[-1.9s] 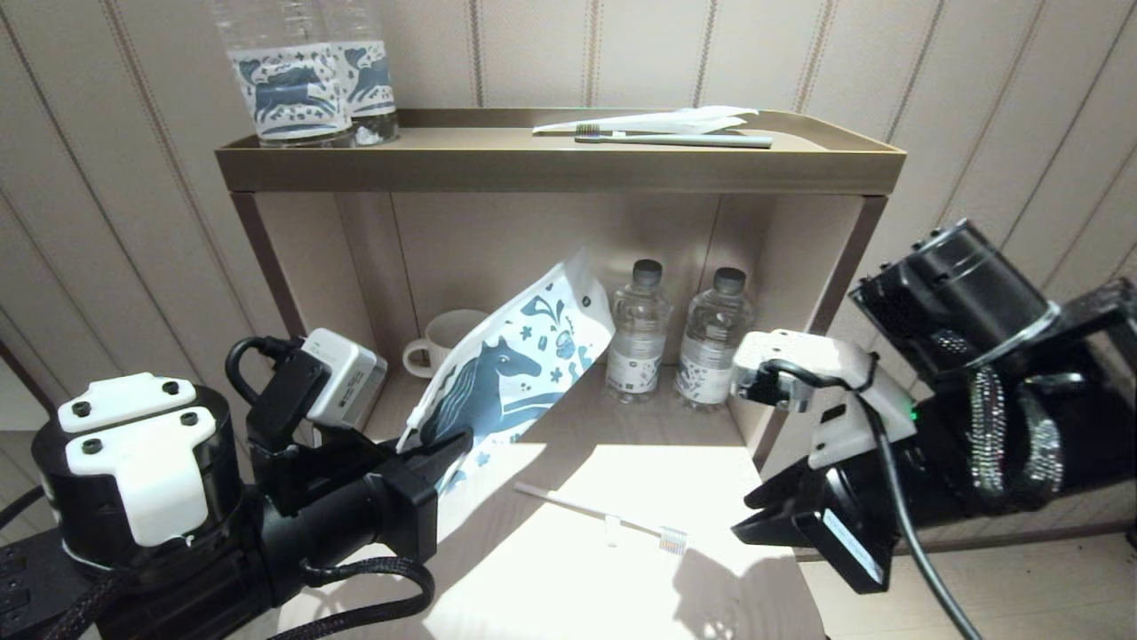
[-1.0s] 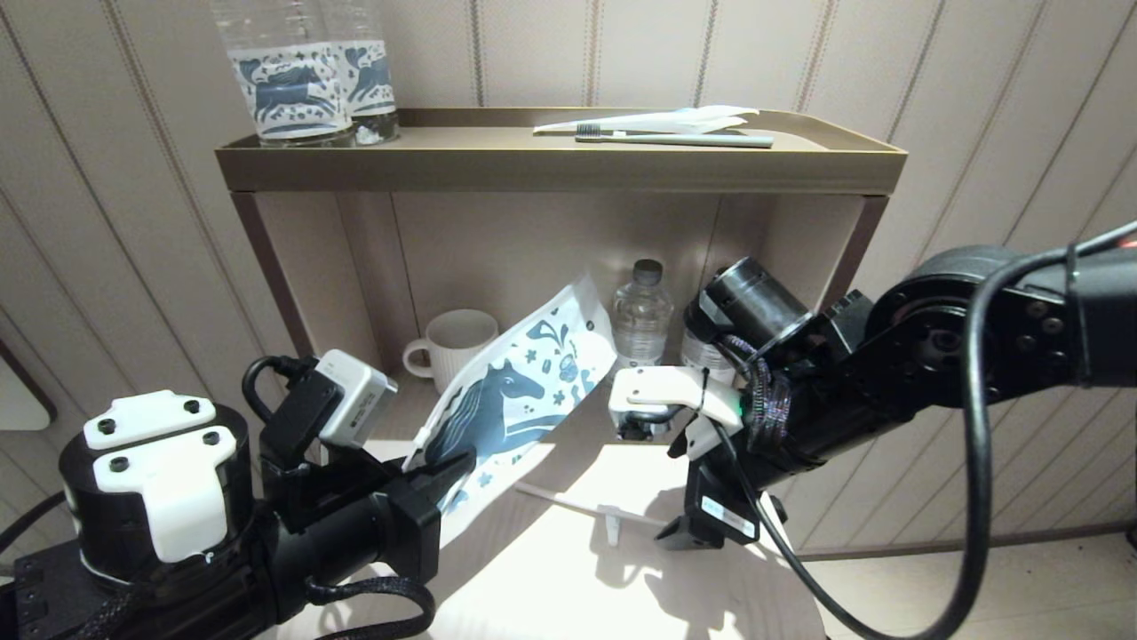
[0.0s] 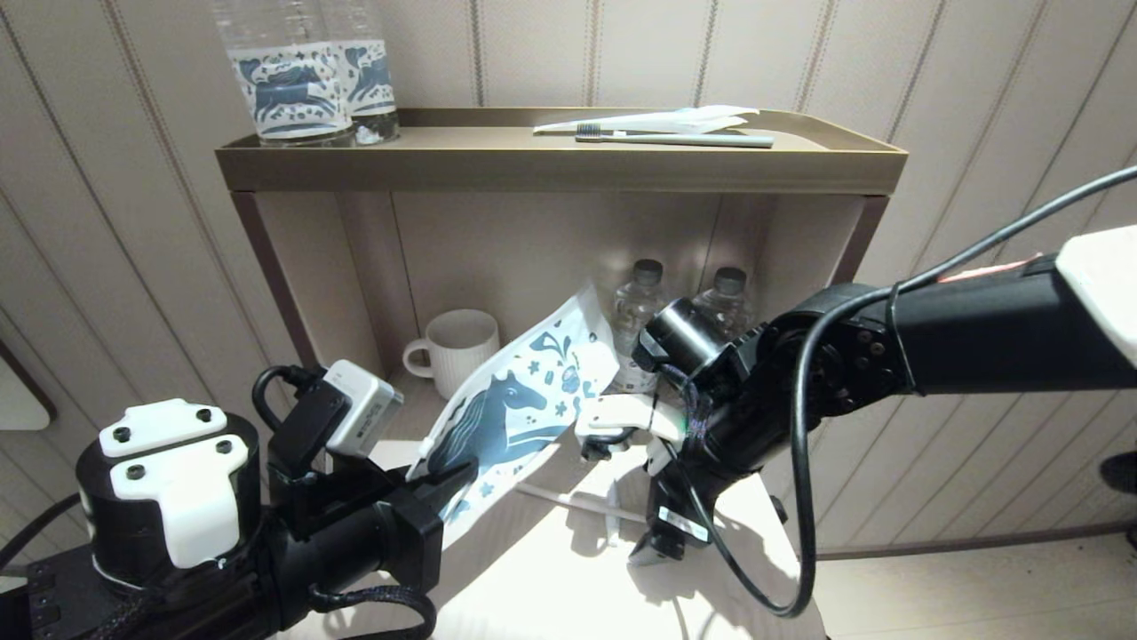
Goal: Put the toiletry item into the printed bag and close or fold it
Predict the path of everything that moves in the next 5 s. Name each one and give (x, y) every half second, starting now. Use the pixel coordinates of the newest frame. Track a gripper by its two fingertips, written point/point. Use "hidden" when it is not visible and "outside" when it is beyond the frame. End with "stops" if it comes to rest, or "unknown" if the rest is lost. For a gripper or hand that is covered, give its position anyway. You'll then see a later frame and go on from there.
blue and white printed bag: (513, 409) (515, 411) (517, 414) (518, 410) (533, 398) (548, 415) (563, 432) (578, 449) (587, 460) stops
white toothbrush: (600, 514) (600, 514) (603, 505) (628, 483) (714, 475) (726, 476) (738, 478) (750, 482) (757, 513) (747, 519) (748, 527)
robot's left gripper: (472, 467)/(474, 468) (472, 470)/(474, 472) (476, 474)/(477, 475) (475, 470)/(477, 472) (481, 451)/(483, 453) (469, 444)/(471, 446) (492, 436)/(493, 438) (529, 468)/(529, 470) (541, 472)/(541, 474) (545, 481)/(546, 484) (547, 484)/(548, 486)
robot's right gripper: (632, 560)/(646, 467) (632, 540)/(642, 481) (635, 522)/(636, 517) (669, 505)/(670, 500) (780, 509)/(781, 503) (849, 514)/(849, 507) (834, 523)/(834, 516) (819, 523)/(820, 516) (828, 553)/(828, 545) (819, 557)/(819, 550) (812, 560)/(812, 553)

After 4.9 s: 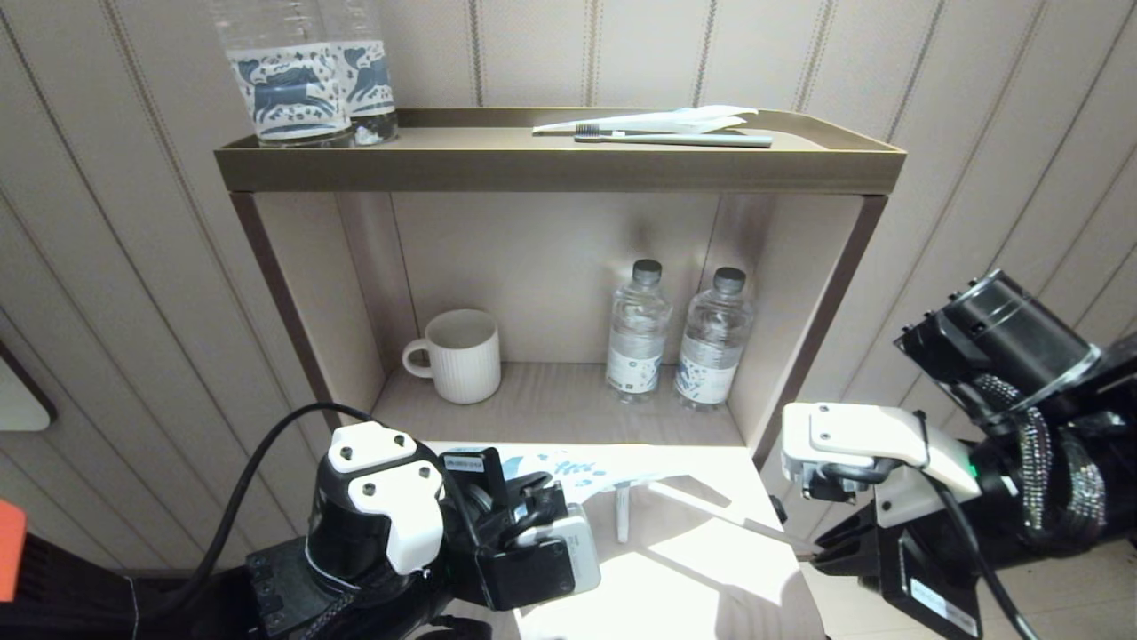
blue and white printed bag: (590, 468) (590, 469) (595, 484) (601, 498) (603, 501) (604, 501) (612, 484) (619, 477) (613, 498) stops
white toothbrush: (739, 524) (772, 534) (785, 548) (795, 562) (788, 565) (778, 558) (789, 554) (813, 566) (813, 570) (820, 596) (810, 592)
robot's left gripper: (547, 483)/(548, 486) (547, 484)/(548, 487) (553, 482)/(553, 485) (551, 509)/(552, 511) (549, 511)/(550, 514) (553, 518)/(554, 520) (567, 483)/(567, 485) (560, 478)/(560, 480) (558, 490)/(558, 492) stops
robot's right gripper: (813, 560)/(813, 553) (839, 568)/(839, 560) (872, 605)/(871, 597) (870, 605)/(869, 597) (861, 608)/(861, 600) (836, 590)/(836, 583) (852, 593)/(852, 585) (906, 622)/(905, 613) (880, 614)/(879, 606) outside/(890, 632) (881, 637)/(880, 628)

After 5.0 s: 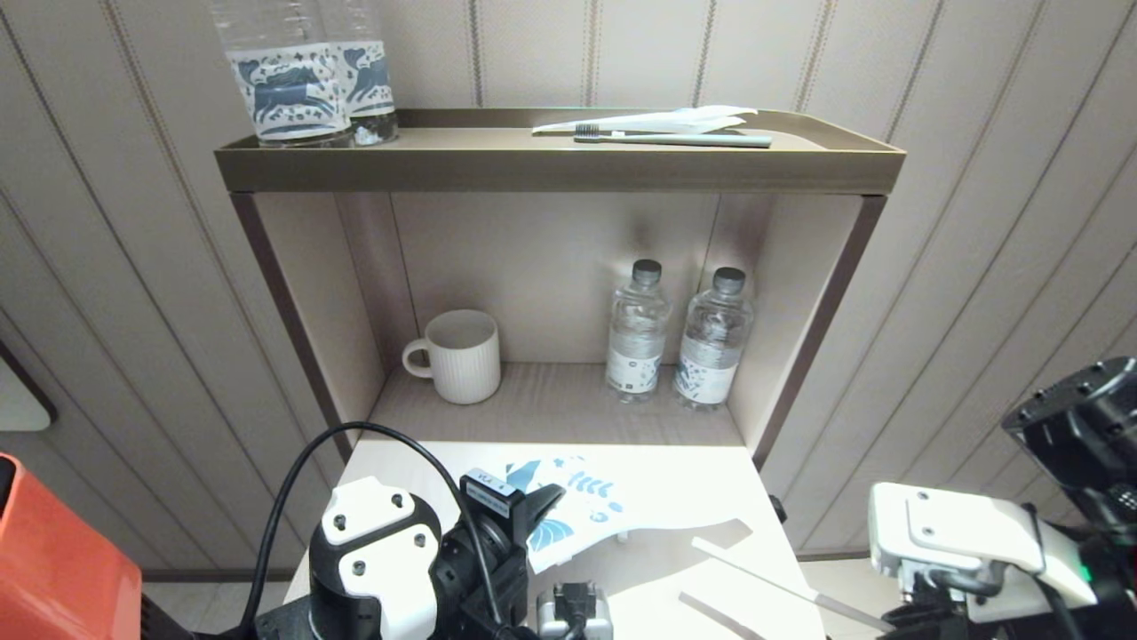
blue and white printed bag: (613, 501) (613, 503) (613, 502) (622, 440) (578, 432) (618, 432) (621, 438) (632, 445) (649, 458) (669, 476) (673, 494)
white toothbrush: (810, 592) (788, 577) (779, 565) (816, 560) (861, 527) (815, 483) (809, 452) (787, 427) (769, 413) (734, 412) (717, 416)
robot's left gripper: (559, 495)/(559, 498) (559, 496)/(559, 498) (560, 499)/(560, 501) (564, 440)/(565, 442) (520, 456)/(521, 458) (548, 463)/(550, 465) (551, 473)/(553, 475) (559, 479)/(561, 481) (574, 489)/(575, 492) (588, 491)/(590, 493) (607, 493)/(608, 495)
robot's right gripper: (881, 637)/(880, 628) (857, 619)/(856, 611) (839, 604)/(839, 596) (888, 609)/(888, 601) (925, 585)/(926, 578) (866, 533)/(868, 528) (858, 499)/(861, 494) (825, 467)/(828, 463) (805, 449)/(808, 445) (778, 457)/(781, 453) (757, 461)/(760, 457)

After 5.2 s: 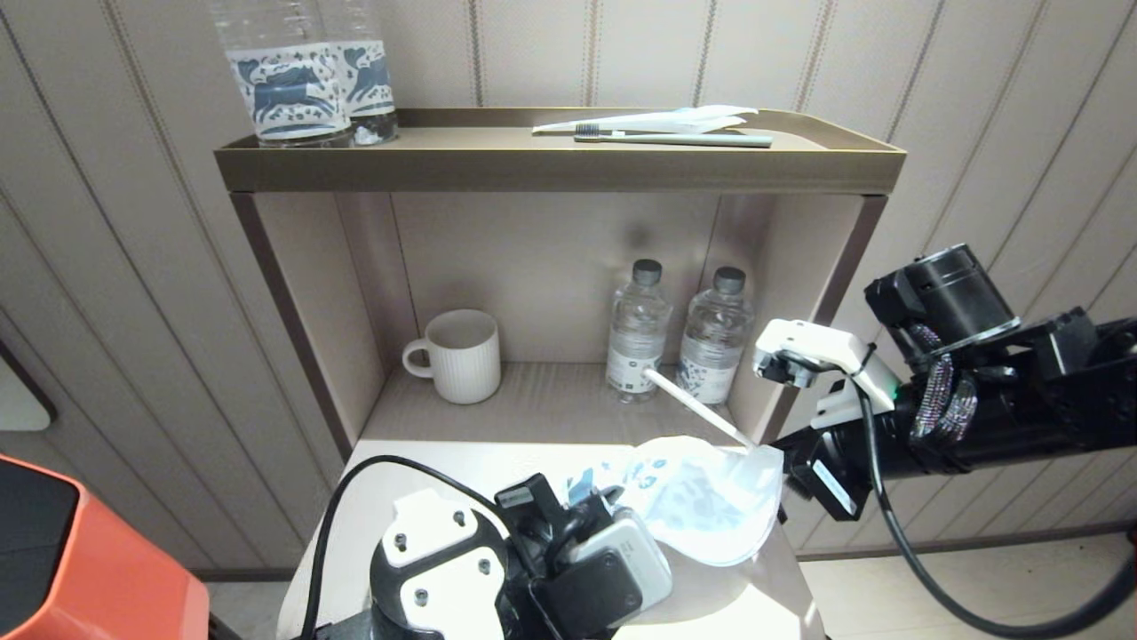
blue and white printed bag: (675, 501) (667, 498) (658, 495) (651, 491) (655, 479) (655, 480) (654, 489) (666, 502) (679, 516) (688, 541) (696, 564)
white toothbrush: (711, 418) (760, 447) (809, 476) (857, 509) (866, 572) (812, 551) (793, 539) (788, 540) (784, 542) (769, 551) (760, 559)
robot's left gripper: (619, 498)/(620, 501) (629, 510)/(631, 512) (593, 511)/(594, 514) (582, 505)/(584, 508) (588, 497)/(589, 500) (590, 497)/(591, 499) (584, 510)/(586, 512) (586, 509)/(587, 511) (592, 502)/(593, 504) (622, 551)/(623, 554) (619, 598)/(620, 601)
robot's right gripper: (754, 460)/(757, 456) (765, 465)/(768, 461) (827, 477)/(829, 473) (931, 573)/(931, 564) (958, 630)/(957, 620) (890, 605)/(889, 597) (876, 583)/(876, 575) (894, 605)/(894, 596) (876, 596)/(876, 588) (843, 586)/(843, 578) (842, 596)/(841, 588)

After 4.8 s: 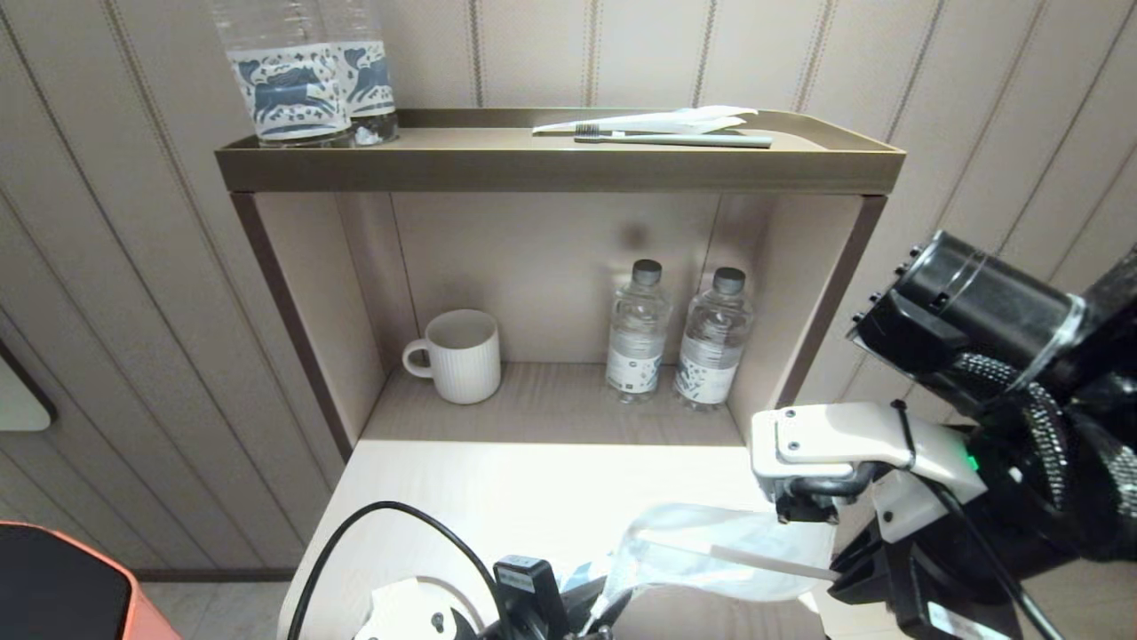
blue and white printed bag: (693, 562) (700, 566) (706, 564) (711, 560) (711, 556) (702, 549) (708, 566) (706, 564) (684, 523) (660, 476) (652, 476)
white toothbrush: (757, 560) (764, 559) (777, 562) (791, 568) (789, 565) (764, 552) (771, 588) (794, 601) (792, 556) (769, 481) (762, 475)
robot's left gripper: (621, 585)/(622, 588) (630, 608)/(631, 611) (638, 601)/(639, 604) (635, 551)/(636, 554) (635, 545)/(635, 548) (632, 538)/(633, 541) (632, 541)/(633, 544) (633, 541)/(633, 544) (614, 503)/(615, 505) (603, 474)/(604, 476) (593, 478)/(594, 480)
robot's right gripper: (831, 587)/(830, 579) (850, 589)/(849, 581) (879, 601)/(878, 591) (888, 598)/(886, 588) (865, 588)/(863, 578) (835, 570)/(833, 562) (818, 582)/(811, 528) (809, 594)/(799, 490) (844, 542)/(847, 432) (876, 520)/(885, 421) (889, 497)/(908, 444)

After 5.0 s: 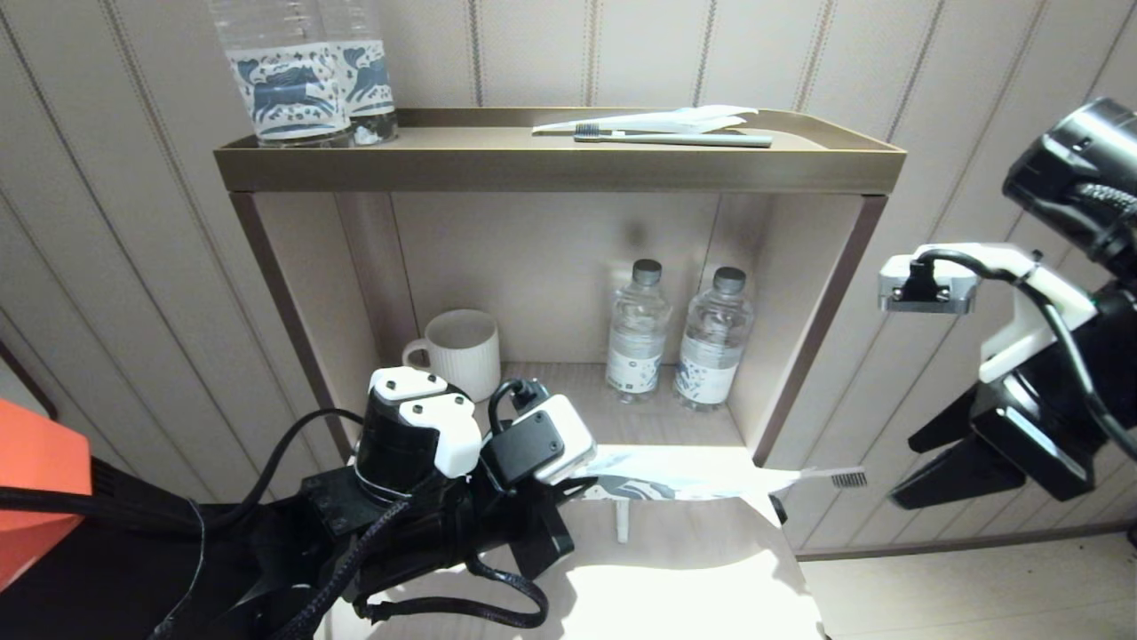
blue and white printed bag: (652, 476) (660, 453) (661, 456) (661, 454) (660, 452) (658, 449) (655, 446) (658, 443) (613, 433) (522, 415) (479, 411)
white toothbrush: (762, 475) (752, 435) (755, 440) (752, 439) (747, 435) (731, 431) (693, 430) (675, 430) (624, 421) (528, 404) (483, 399)
robot's left gripper: (593, 478)/(594, 480) (590, 466)/(592, 468) (588, 470)/(590, 472) (589, 466)/(591, 468) (587, 462)/(589, 464) (588, 462)/(589, 464) (590, 465)/(592, 467) (590, 465)/(592, 467) (567, 457)/(569, 458) (459, 448)/(461, 449) (423, 453)/(425, 455)
robot's right gripper: (889, 497)/(908, 444) (879, 433)/(881, 432) (842, 407)/(845, 406) (838, 416)/(841, 415) (850, 430)/(853, 429) (824, 431)/(826, 430) (786, 421)/(788, 419) (762, 418)/(764, 417) (814, 423)/(817, 422) (820, 481)/(826, 476) (723, 501)/(777, 461)

